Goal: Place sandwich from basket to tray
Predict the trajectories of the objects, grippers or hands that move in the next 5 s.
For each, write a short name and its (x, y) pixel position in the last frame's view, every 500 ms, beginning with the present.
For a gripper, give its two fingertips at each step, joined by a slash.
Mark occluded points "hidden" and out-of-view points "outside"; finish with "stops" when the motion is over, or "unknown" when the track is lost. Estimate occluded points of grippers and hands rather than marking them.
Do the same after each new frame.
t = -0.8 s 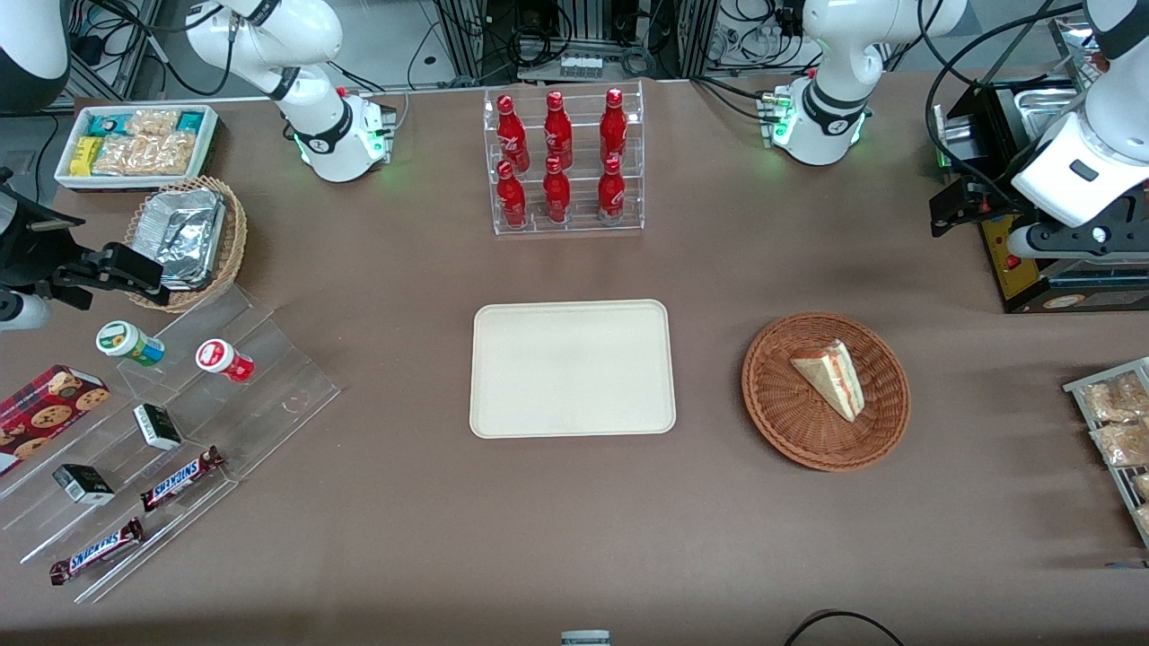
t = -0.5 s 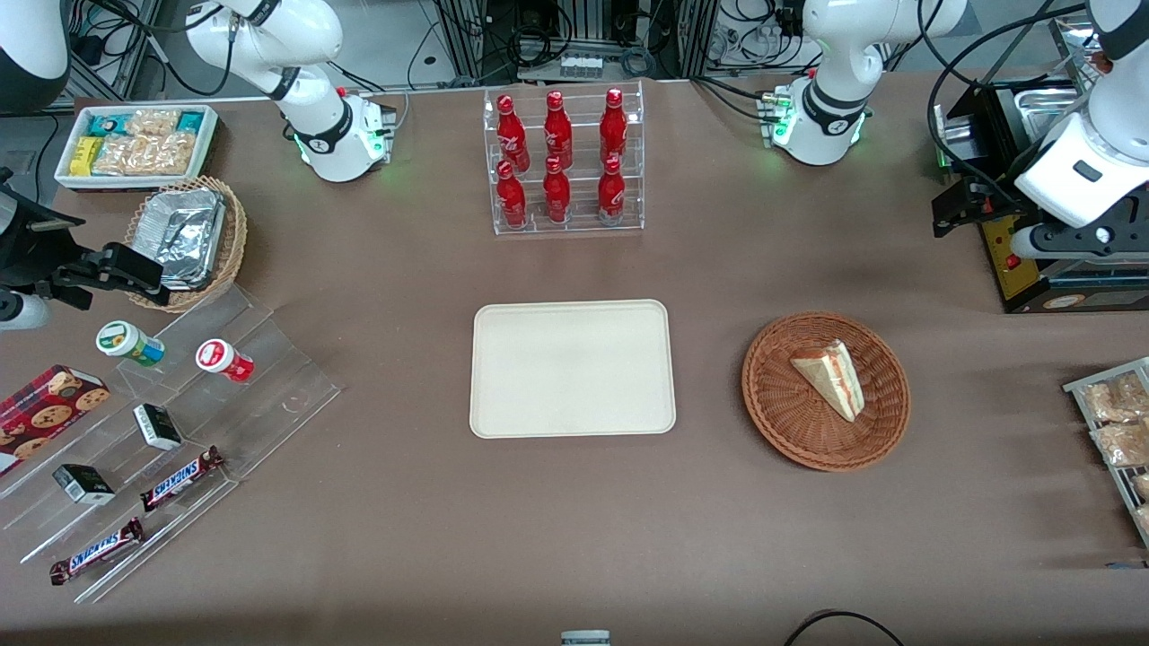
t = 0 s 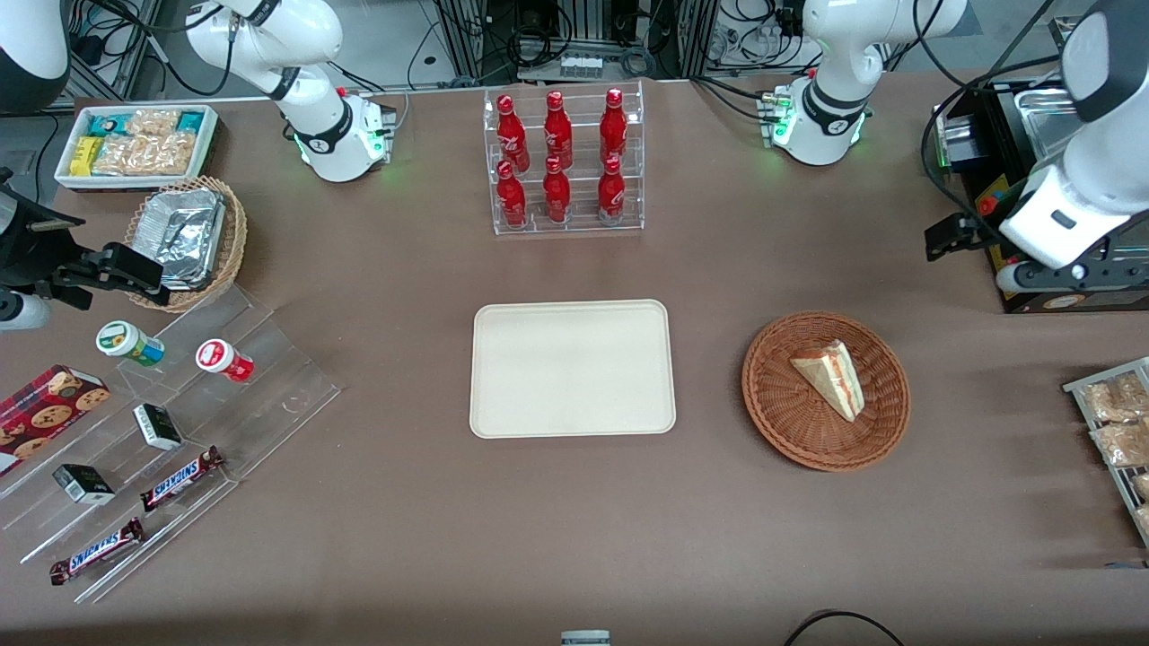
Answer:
triangular sandwich: (831, 379) (831, 379) (831, 379) (831, 379) (831, 379) (831, 379) (831, 378) (822, 374) (754, 364) (665, 358) (619, 357)
gripper: (933, 254)/(1002, 251) (902, 294)/(960, 281) (866, 322)/(916, 300) (842, 353)/(882, 323) (815, 372)/(853, 343) (814, 371)/(847, 347) (825, 363)/(838, 355) (827, 350)/(835, 347) (755, 333)/(764, 332) (668, 322)/(676, 323) (621, 324)/(628, 325)

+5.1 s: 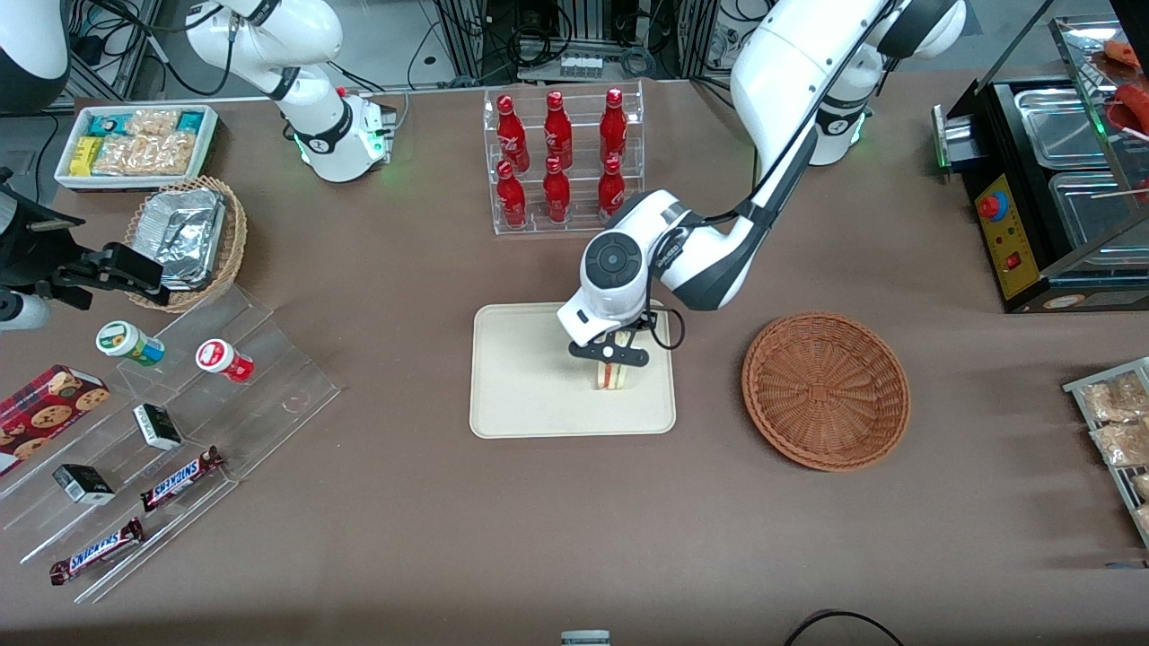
gripper: (617, 328)/(624, 329) (616, 339)/(624, 340) (615, 342)/(623, 342) (595, 347)/(635, 345) (611, 361)/(661, 354) (645, 370)/(700, 357) (723, 377)/(784, 360) (769, 367)/(836, 358) (834, 364)/(904, 353) (919, 336)/(991, 327) (972, 276)/(1047, 265)

